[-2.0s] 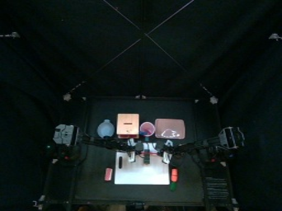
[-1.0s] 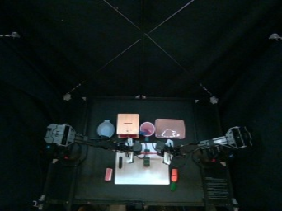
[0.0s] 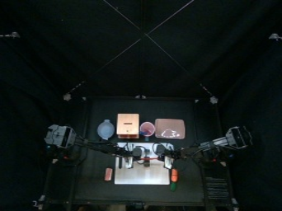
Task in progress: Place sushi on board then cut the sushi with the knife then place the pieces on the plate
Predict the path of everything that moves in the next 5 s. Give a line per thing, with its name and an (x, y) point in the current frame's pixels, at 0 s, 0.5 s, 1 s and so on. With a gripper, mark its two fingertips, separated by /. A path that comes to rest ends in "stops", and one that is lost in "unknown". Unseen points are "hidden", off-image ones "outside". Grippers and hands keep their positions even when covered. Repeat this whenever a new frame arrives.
red knife: (151, 159) (151, 159) (150, 160) (150, 162) (150, 163) (151, 165) (151, 166) (150, 166) (150, 167) (150, 170) (157, 165)
dark green sushi piece: (147, 164) (147, 164) (147, 166) (147, 167) (147, 168) (147, 168) (147, 168) (147, 169) (147, 169) (147, 173) (147, 173)
robot's left gripper: (140, 161)/(139, 164) (140, 161)/(139, 165) (139, 162)/(139, 165) (139, 164)/(138, 167) (139, 164)/(138, 167) (138, 167)/(138, 171) (138, 168)/(138, 171) (138, 168)/(138, 172) (138, 168)/(138, 172) (137, 172)/(137, 175) (138, 164)/(137, 172)
robot's right gripper: (159, 158)/(159, 156) (159, 158)/(159, 157) (158, 160)/(159, 159) (158, 164)/(159, 162) (159, 163)/(159, 162) (159, 166)/(159, 165) (159, 166)/(159, 165) (159, 166)/(159, 165) (159, 169)/(159, 167) (159, 172)/(159, 171) (165, 166)/(165, 165)

